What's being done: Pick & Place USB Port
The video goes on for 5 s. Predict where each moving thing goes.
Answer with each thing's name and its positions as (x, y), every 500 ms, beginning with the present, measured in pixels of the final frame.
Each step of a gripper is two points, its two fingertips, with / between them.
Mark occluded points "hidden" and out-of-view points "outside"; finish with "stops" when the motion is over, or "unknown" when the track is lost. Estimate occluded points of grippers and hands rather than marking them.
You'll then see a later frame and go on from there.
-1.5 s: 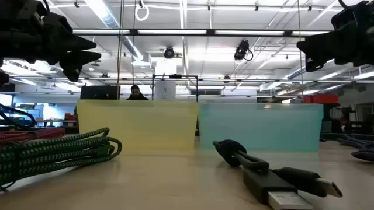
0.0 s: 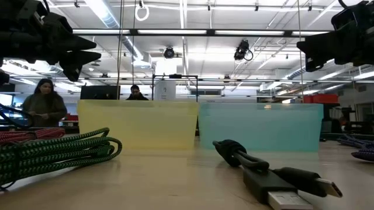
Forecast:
red braided cable: (28, 137) (28, 137) (28, 137) (28, 137) (28, 137) (28, 137) (28, 137) (28, 137) (28, 137) (38, 124) (64, 90)
robot's left gripper: (101, 57)/(96, 47) (101, 57)/(96, 47) (105, 58)/(103, 49) (105, 54)/(105, 43) (106, 41)/(104, 29) (100, 37)/(103, 33) (66, 71)/(73, 70) (30, 94)/(50, 96) (25, 126)/(49, 127) (40, 137)/(53, 137) (58, 129)/(60, 129)
robot's right gripper: (306, 41)/(298, 46) (306, 41)/(298, 46) (306, 41)/(298, 46) (302, 20)/(296, 25) outside outside/(313, 4) outside outside outside outside outside

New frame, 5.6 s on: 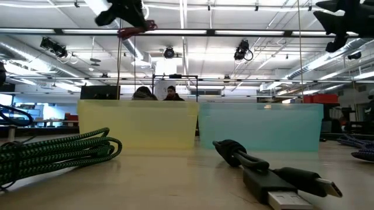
red braided cable: (137, 30) (157, 55) (144, 74) (143, 83) hidden hidden hidden hidden hidden hidden hidden
robot's left gripper: (146, 32)/(147, 31) (164, 58)/(165, 57) (149, 88)/(150, 86) (146, 91)/(155, 82) (152, 87)/(161, 76) (155, 70)/(161, 61) (170, 91)/(177, 84) (170, 114)/(178, 109) (167, 126)/(176, 122) (169, 135)/(179, 132) (173, 136)/(174, 136)
robot's right gripper: (316, 3)/(313, 12) outside outside outside outside outside/(274, 1) outside outside outside stops

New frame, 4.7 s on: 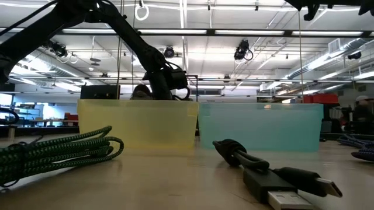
black bundled cable: hidden hidden hidden (145, 39) (140, 68) hidden hidden hidden hidden hidden hidden
robot's left gripper: (170, 137)/(179, 134) (172, 127)/(173, 127) (167, 58)/(168, 58) (152, 40)/(153, 39) (139, 80)/(140, 79) (139, 81)/(145, 75) (150, 80)/(158, 71) (167, 64)/(172, 55) (164, 62)/(168, 52) (164, 57)/(166, 47) (164, 54)/(165, 44)
robot's right gripper: outside outside (275, 1)/(278, 5) (276, 2)/(279, 6) (276, 3)/(279, 6) (275, 2)/(278, 6) (261, 28)/(264, 31) (249, 69)/(251, 68) (235, 89)/(241, 91) (225, 98)/(237, 104) (234, 121)/(248, 125)

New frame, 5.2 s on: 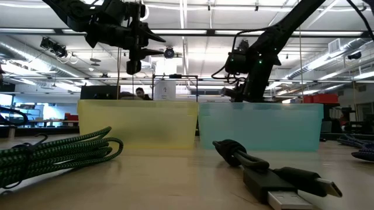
black coiled cable: hidden hidden hidden hidden (220, 66) (200, 22) (193, 3) (183, 4) (182, 5) (168, 21) (157, 43)
robot's left gripper: (163, 53)/(165, 42) (163, 53)/(164, 43) (162, 54)/(164, 44) (162, 54)/(164, 44) (167, 42)/(167, 32) (173, 9)/outside (176, 5)/outside outside outside (171, 18)/(171, 15) (163, 42)/(164, 40)
robot's right gripper: (235, 126)/(249, 130) (232, 131)/(246, 135) (229, 135)/(240, 139) (232, 134)/(232, 134) (221, 74)/(221, 74) (198, 14)/(198, 14) outside outside outside (197, 4)/(198, 10) (214, 18)/(216, 23)

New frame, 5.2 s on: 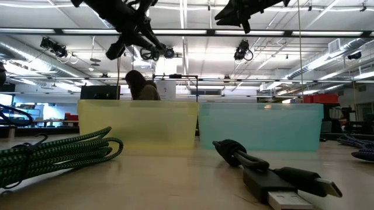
black coiled cable: (153, 52) (156, 91) hidden hidden hidden hidden hidden hidden hidden hidden hidden
purple braided cable: (359, 142) (359, 142) (359, 142) (359, 142) (359, 142) (359, 142) (359, 142) (362, 143) (363, 140) (300, 77) (234, 12)
robot's left gripper: (161, 53)/(162, 51) (156, 96)/(160, 94) (154, 100)/(168, 90) (156, 72)/(164, 60) (153, 69)/(159, 58) (153, 69)/(159, 57) (153, 69)/(159, 57) (153, 69)/(159, 57) (153, 69)/(159, 57) (160, 61)/(165, 48) (176, 17)/outside
robot's right gripper: (215, 19)/(217, 23) (216, 22)/(218, 27) (227, 36)/(229, 41) (273, 40)/(277, 45) (323, 67)/(332, 69) (361, 113)/outside (354, 136)/outside (345, 147)/outside (365, 148)/(366, 148) (294, 80)/(295, 80) outside

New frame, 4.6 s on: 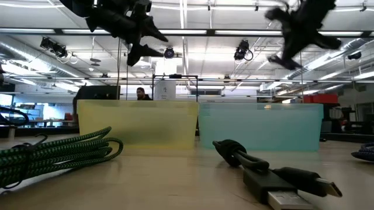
purple braided cable: (284, 62) (222, 0) (182, 1) (171, 2) (170, 9) (158, 36) (154, 64) (155, 88) hidden hidden hidden
robot's left gripper: (164, 55)/(168, 41) (176, 9)/outside (177, 5)/outside outside (179, 4)/(179, 3) (173, 38)/(173, 37) (168, 63)/(169, 62) (168, 94)/(170, 93) (161, 103)/(174, 93) (163, 83)/(177, 68) (107, 37)/(135, 18)
robot's right gripper: (280, 62)/(280, 62) outside outside outside (177, 2)/(178, 10) (208, 20)/(211, 27) (215, 20)/(217, 26) (218, 23)/(219, 29) (218, 24)/(219, 29) (219, 27)/(220, 32) (221, 31)/(223, 35)

